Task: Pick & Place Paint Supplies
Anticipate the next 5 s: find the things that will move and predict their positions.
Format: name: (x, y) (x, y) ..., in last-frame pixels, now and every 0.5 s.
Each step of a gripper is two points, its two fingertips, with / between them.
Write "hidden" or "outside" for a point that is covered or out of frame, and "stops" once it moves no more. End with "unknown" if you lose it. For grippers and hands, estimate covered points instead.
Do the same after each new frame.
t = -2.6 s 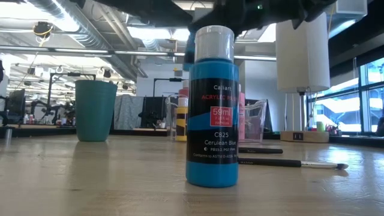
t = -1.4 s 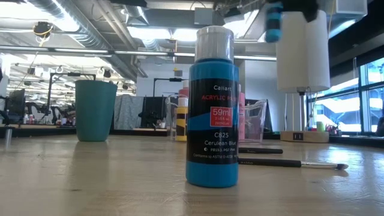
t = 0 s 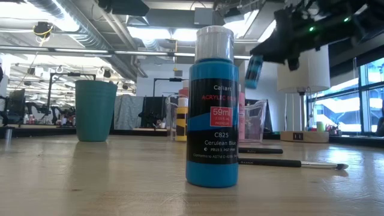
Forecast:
light blue paint bottle: (255, 68) (253, 85) (251, 95) (250, 103) (249, 106) (247, 110) (244, 111) (242, 112) (240, 113) stops
robot's right gripper: (251, 48)/(254, 53) (247, 73)/(251, 76) (247, 79)/(252, 81) (244, 86)/(249, 88) (243, 89)/(248, 91) (241, 96)/(246, 98) (236, 95)/(241, 97) (232, 92)/(238, 93) (230, 98)/(235, 99) stops

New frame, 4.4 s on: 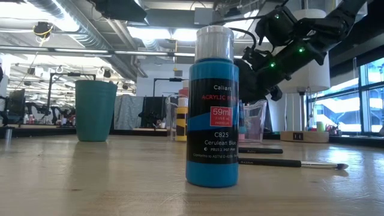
light blue paint bottle: (239, 113) (239, 115) (240, 115) (241, 117) (241, 117) (240, 117) (239, 119) stops
robot's right gripper: (229, 98)/(234, 99) (229, 99)/(235, 101) (229, 100)/(235, 101) (229, 101)/(234, 102) (229, 101)/(234, 103) (229, 102)/(234, 103) (228, 101)/(234, 103) (228, 100)/(234, 103) (231, 95)/(238, 98) (234, 83)/(240, 87) (228, 73)/(234, 77)

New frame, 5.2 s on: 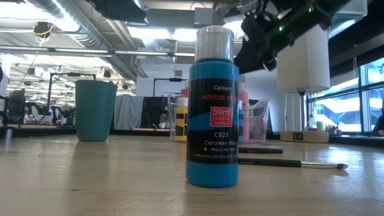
robot's left gripper: (144, 20)/(145, 16) (144, 23)/(143, 19) (159, 48)/(155, 46) (162, 71)/(149, 67) (174, 58)/(163, 52) (172, 60)/(159, 53) (164, 68)/(150, 62) (177, 60)/(168, 55) (196, 59)/(190, 52) (209, 99)/(200, 94) (197, 125)/(191, 125)
robot's right gripper: (227, 67)/(232, 70) (239, 37)/(236, 45) (250, 26)/(244, 37) (255, 15)/(247, 28) (257, 6)/(248, 19) (249, 13)/(243, 23) (251, 21)/(246, 30) (250, 18)/(250, 23) outside outside outside

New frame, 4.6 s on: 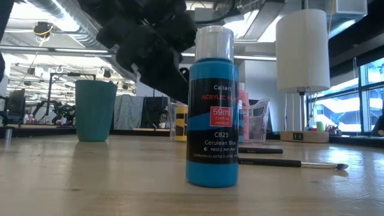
robot's left gripper: (206, 108)/(198, 104) (196, 127)/(189, 128) (198, 137)/(191, 143) (201, 135)/(194, 141) (203, 150)/(196, 159) (195, 158)/(189, 165) (194, 160)/(188, 167) (193, 160)/(187, 167) (193, 160)/(187, 167) (191, 162)/(185, 168) (188, 163)/(183, 168)

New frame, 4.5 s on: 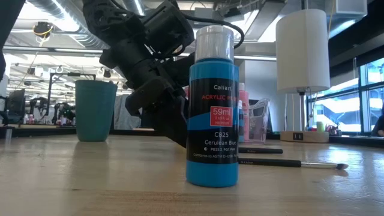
black-handled paintbrush: (241, 150) (241, 150) (241, 150) (241, 150) (240, 150) (226, 148) (205, 123) (177, 72) (153, 49) (134, 40) (115, 33)
robot's left gripper: (191, 162)/(185, 168) (188, 163)/(183, 168) (187, 164)/(184, 167) (188, 164)/(186, 166) (185, 166)/(185, 166) (186, 163)/(186, 163) (169, 123)/(169, 123) (143, 71)/(143, 71) (125, 35)/(125, 35) (124, 8)/(124, 8) (102, 27)/(102, 27)

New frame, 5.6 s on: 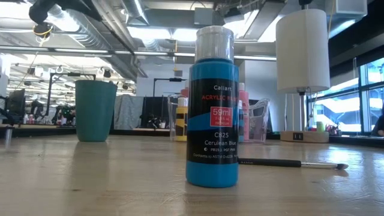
black-handled paintbrush: (113, 32) (97, 49) (104, 30) (99, 51) (98, 58) (97, 60) (93, 66) (93, 71) (93, 77) (92, 80) hidden
robot's left gripper: (101, 21)/(101, 21) (82, 42)/(82, 42) (90, 18)/(90, 18) (80, 39)/(79, 39) (83, 41)/(83, 41) (88, 38)/(88, 38) (86, 42)/(86, 42) (89, 49)/(89, 49) (89, 54)/(89, 54) (94, 57)/(94, 57) (95, 59)/(93, 59)

